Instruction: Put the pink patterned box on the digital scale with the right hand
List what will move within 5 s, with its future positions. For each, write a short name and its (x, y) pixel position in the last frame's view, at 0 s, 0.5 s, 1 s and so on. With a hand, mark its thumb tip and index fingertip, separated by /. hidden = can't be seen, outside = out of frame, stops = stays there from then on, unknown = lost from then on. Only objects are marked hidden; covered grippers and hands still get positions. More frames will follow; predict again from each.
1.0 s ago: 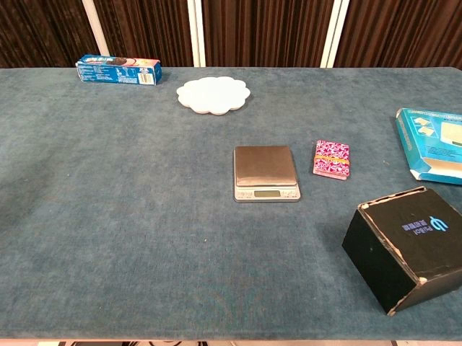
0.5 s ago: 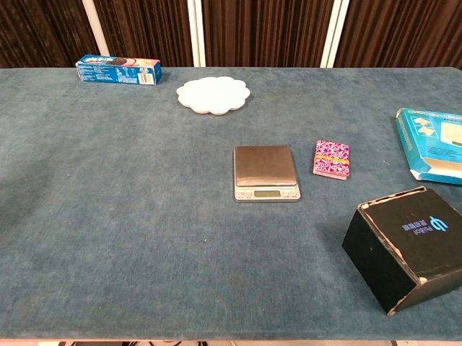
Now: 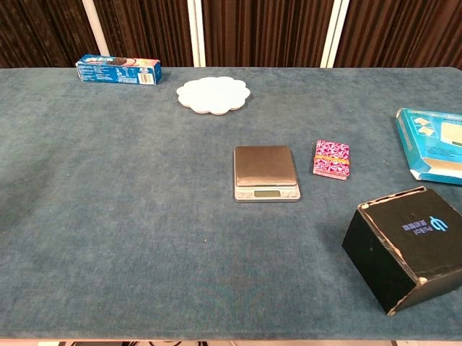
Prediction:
pink patterned box: (331, 159) (331, 159) (331, 159) (331, 159) (331, 159) (331, 159) (331, 159) (326, 157) (301, 146) (270, 153) (268, 160)
five-fingered robot hand: outside outside (344, 167)/(312, 111) (324, 167)/(301, 114) (325, 171)/(307, 120) (331, 176)/(315, 126) (335, 178)/(320, 129) (329, 176)/(315, 125) (304, 164)/(291, 112) (274, 172)/(259, 119) (269, 180)/(251, 126)

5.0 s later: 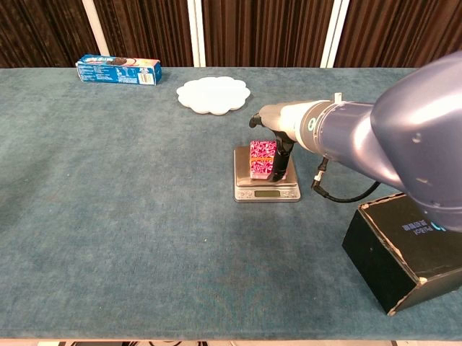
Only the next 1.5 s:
five-fingered robot hand: (269, 180)/(251, 126) (279, 177)/(257, 116) (356, 129)/(327, 38) outside

